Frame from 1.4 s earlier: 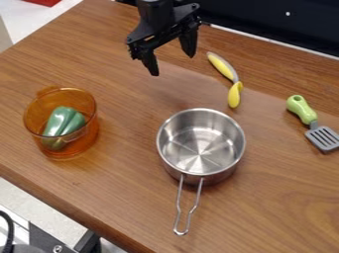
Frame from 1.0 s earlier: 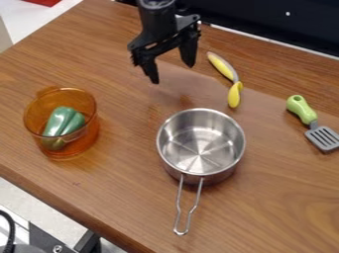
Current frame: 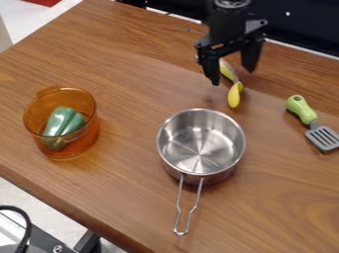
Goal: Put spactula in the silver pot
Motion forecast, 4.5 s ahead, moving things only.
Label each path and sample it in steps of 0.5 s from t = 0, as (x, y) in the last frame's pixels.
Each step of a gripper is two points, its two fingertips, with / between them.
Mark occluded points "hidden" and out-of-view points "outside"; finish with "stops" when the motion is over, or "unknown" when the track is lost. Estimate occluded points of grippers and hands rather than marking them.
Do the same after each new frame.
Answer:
yellow and gray spoon: (229, 78) (226, 75) (222, 73) (219, 70) (208, 71) (197, 78) (198, 101) (198, 119) (201, 121) (203, 122)
black robot gripper: (216, 85)/(250, 71) (216, 81)/(243, 70) (216, 77)/(235, 68) (216, 74)/(228, 67) (206, 73)/(219, 66) (196, 77)/(212, 70) (198, 98)/(215, 91) (199, 114)/(217, 107) (191, 114)/(225, 100) (183, 114)/(230, 92)

